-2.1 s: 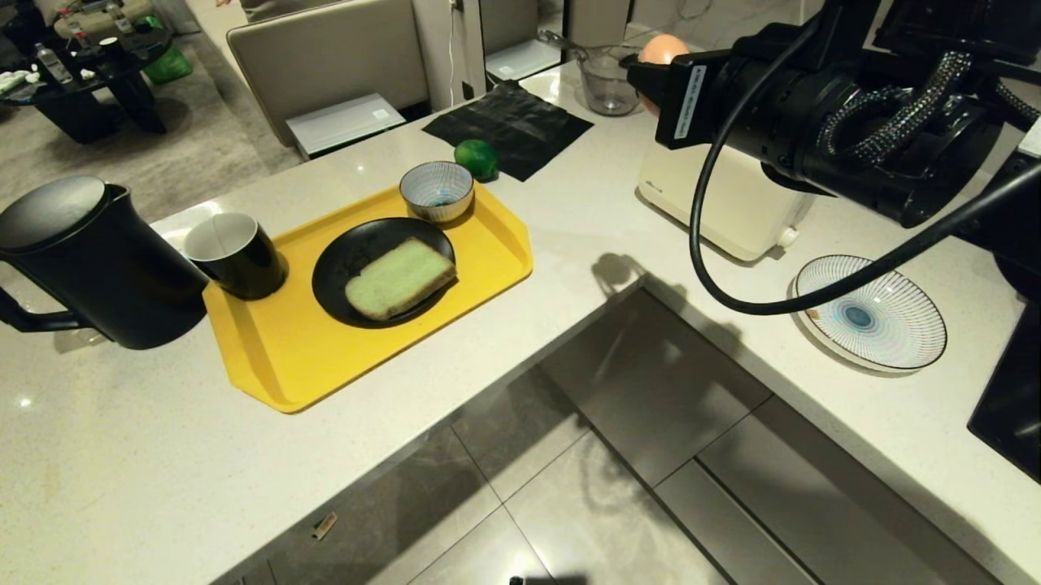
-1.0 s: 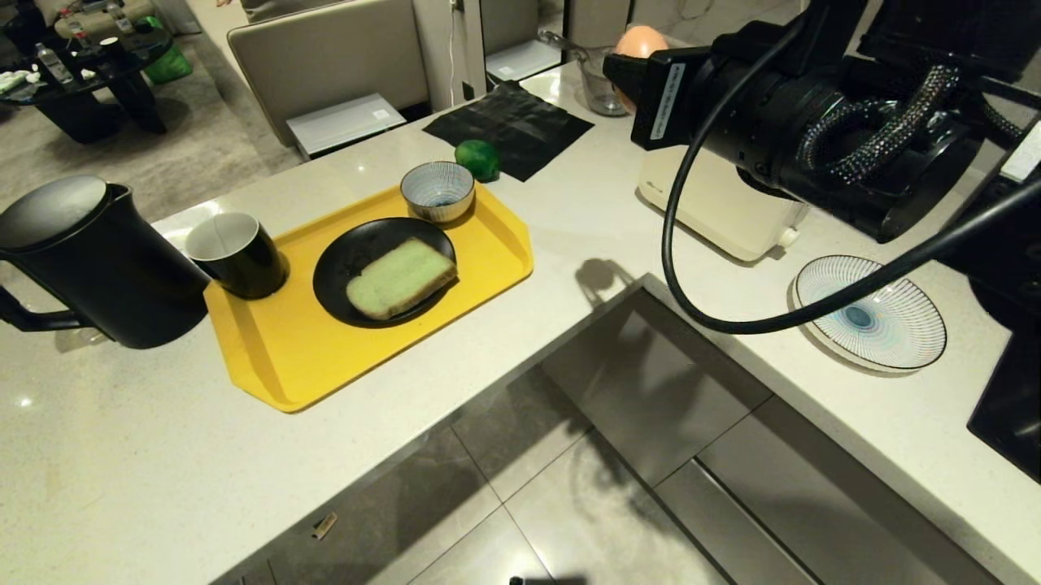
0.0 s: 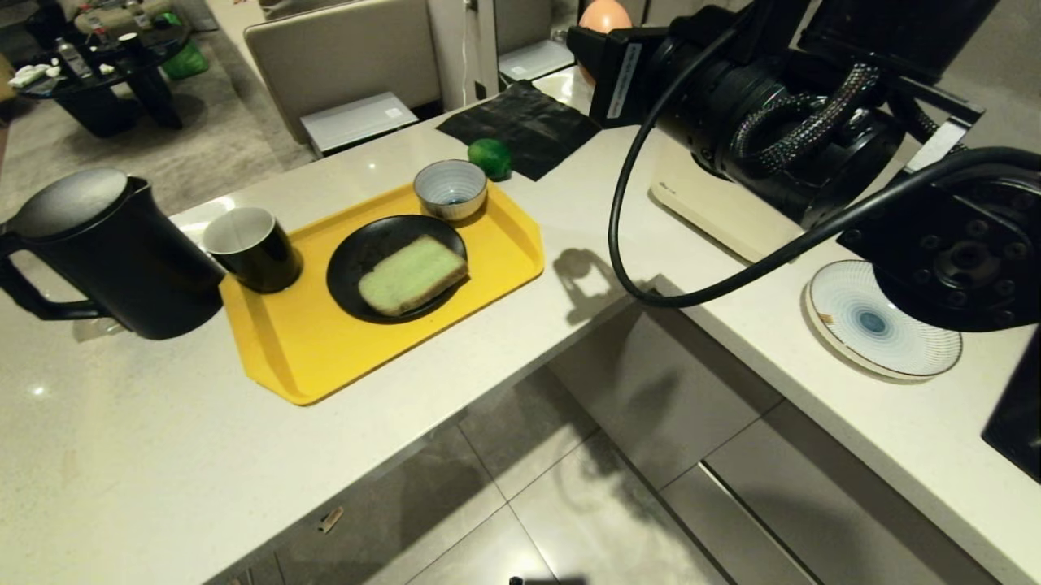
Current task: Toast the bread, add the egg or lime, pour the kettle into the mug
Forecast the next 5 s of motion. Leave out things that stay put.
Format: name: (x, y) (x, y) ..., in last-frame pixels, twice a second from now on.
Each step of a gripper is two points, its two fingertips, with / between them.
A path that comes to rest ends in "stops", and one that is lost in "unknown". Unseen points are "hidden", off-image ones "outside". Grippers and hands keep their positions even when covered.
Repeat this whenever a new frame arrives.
brown egg: (607, 31) (597, 45) hidden hidden (634, 41) (615, 111) (641, 143) (662, 112) (680, 84) (698, 58) (701, 52)
black electric kettle: (111, 255) (284, 199) (341, 180) stops
robot's right gripper: (570, 44)/(613, 43) (555, 54)/(598, 53) (571, 23)/(614, 25) outside (616, 54)/(653, 35) (596, 120)/(627, 99) (624, 149)/(651, 132) (643, 109)/(674, 94) (664, 80)/(698, 65) (676, 69)/(710, 53) (679, 63)/(714, 48)

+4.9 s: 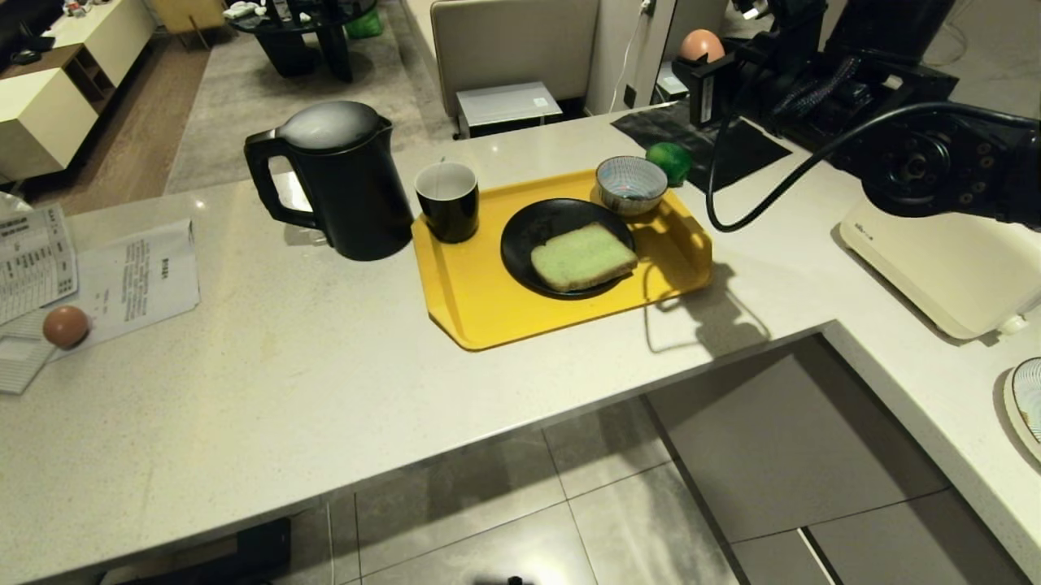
brown egg: (701, 52) (703, 55) (711, 96) (677, 147) (657, 201) (643, 198) (629, 197) (634, 204) stops
black electric kettle: (340, 180) (312, 215) stops
robot's right gripper: (679, 64)/(713, 49) (683, 63)/(718, 48) (691, 107)/(722, 91) (661, 157)/(687, 137) (646, 211)/(666, 190) (628, 214)/(648, 192) (618, 206)/(639, 185) (623, 213)/(644, 193) stops

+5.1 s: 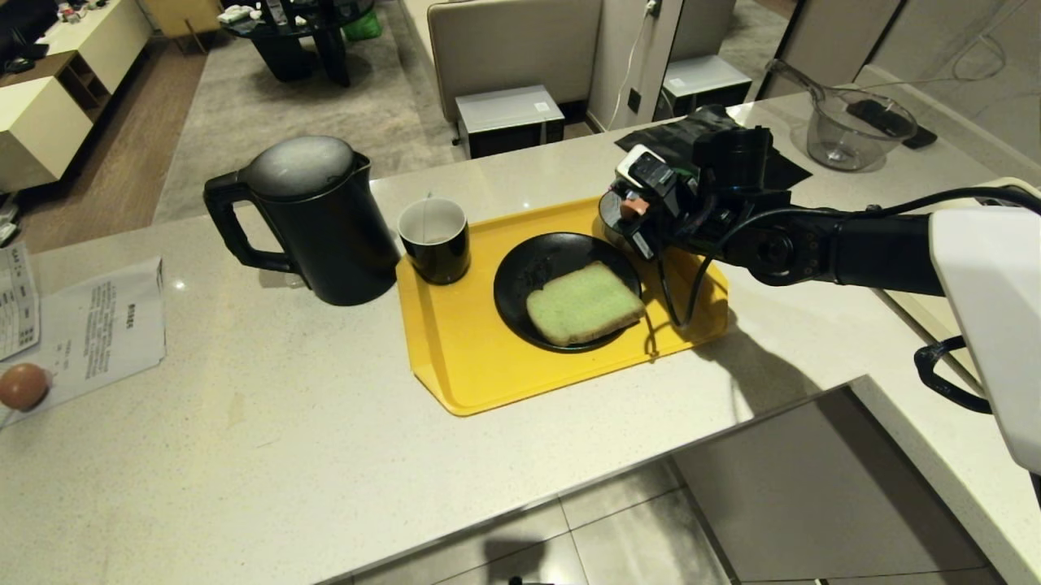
robot's right gripper: (625, 220)/(645, 201) (617, 226)/(653, 192) (615, 217)/(662, 174) (632, 173)/(683, 132) (732, 74)/(733, 74) (939, 62)/(941, 61) outside outside outside outside outside

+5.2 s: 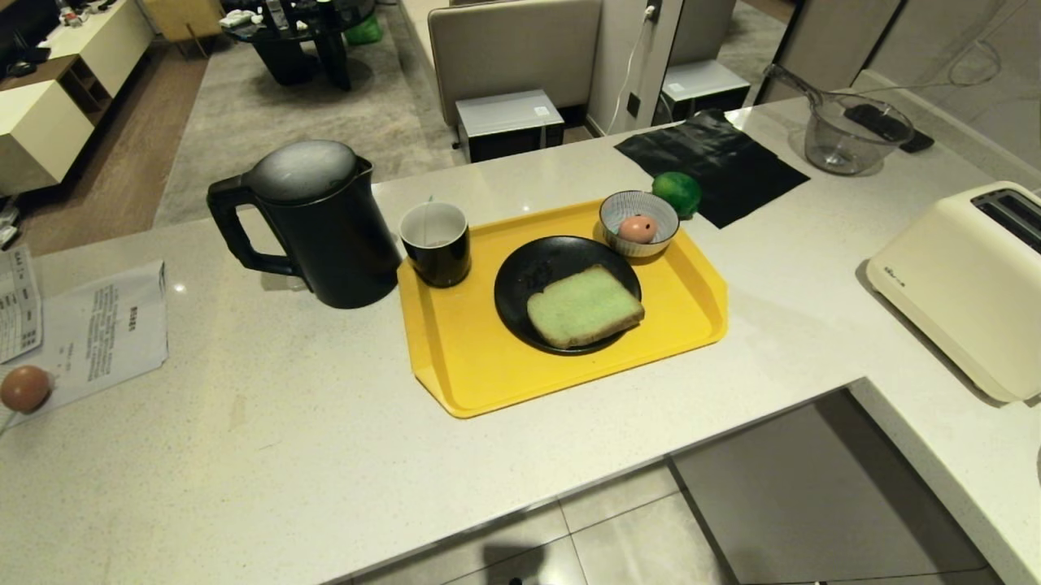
robot's left gripper: outside outside outside outside outside outside outside outside outside outside (40, 306)/(43, 306)

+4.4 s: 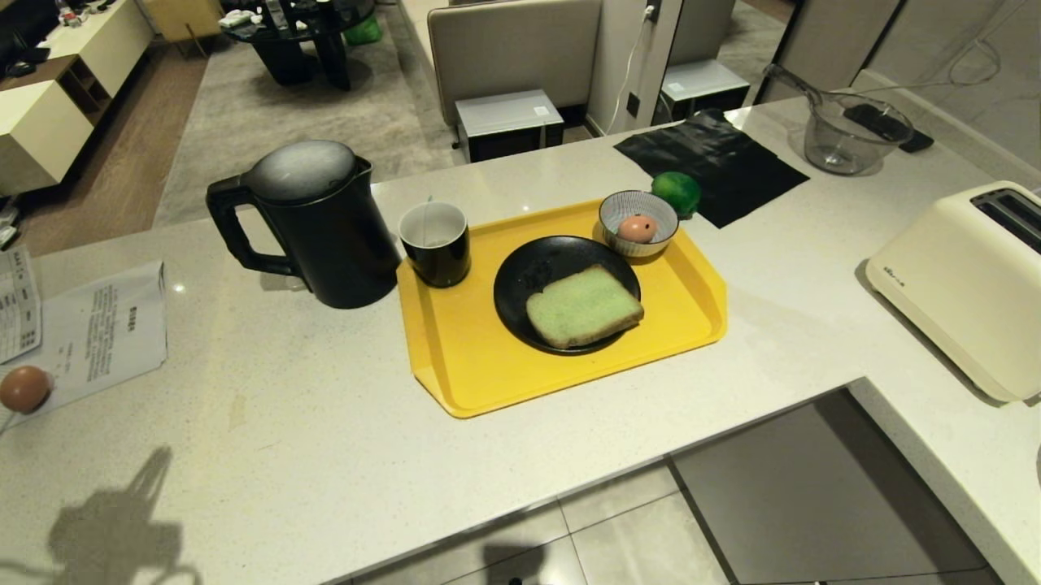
robot's left gripper: outside (13, 271)/(15, 271) (64, 337)/(66, 337) (83, 338)/(111, 335) (76, 361)/(155, 356) (64, 335)/(162, 340) (100, 304)/(185, 310) (129, 264)/(206, 276) (161, 248)/(234, 262) (157, 236)/(232, 252) (165, 230)/(237, 245)

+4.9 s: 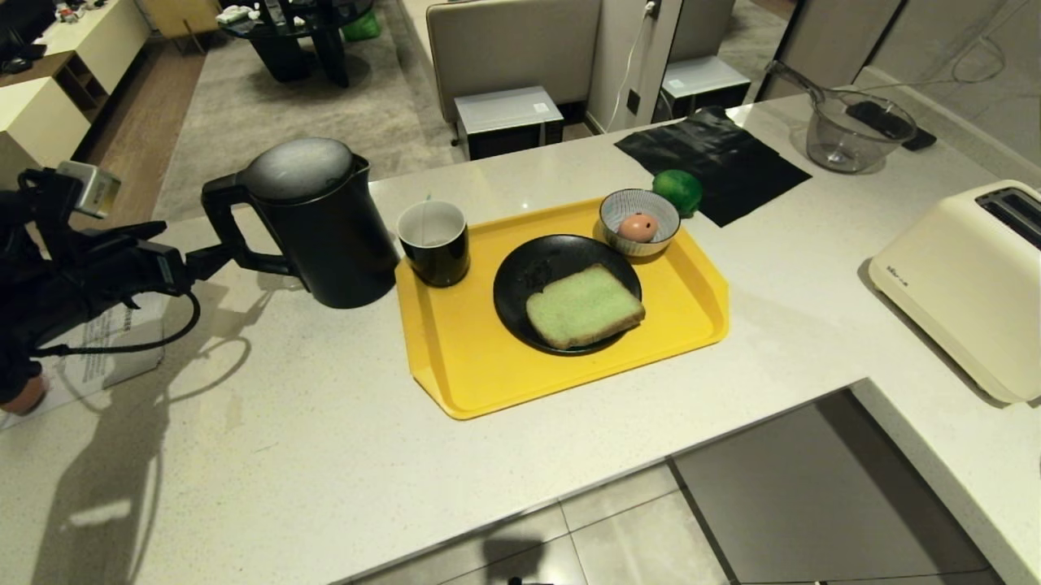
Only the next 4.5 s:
black electric kettle: (314, 223) (314, 223) (314, 223) (314, 222) (317, 221) (316, 221) (313, 222) (305, 221) (284, 203) (265, 187)
robot's left gripper: (164, 232)/(236, 247) (183, 222)/(252, 238) (193, 217)/(259, 228) (203, 213)/(268, 225) (209, 216)/(273, 228) (217, 215)/(270, 225) (237, 216)/(253, 219) (234, 213)/(250, 215) (198, 173)/(215, 175) (176, 132)/(195, 134)

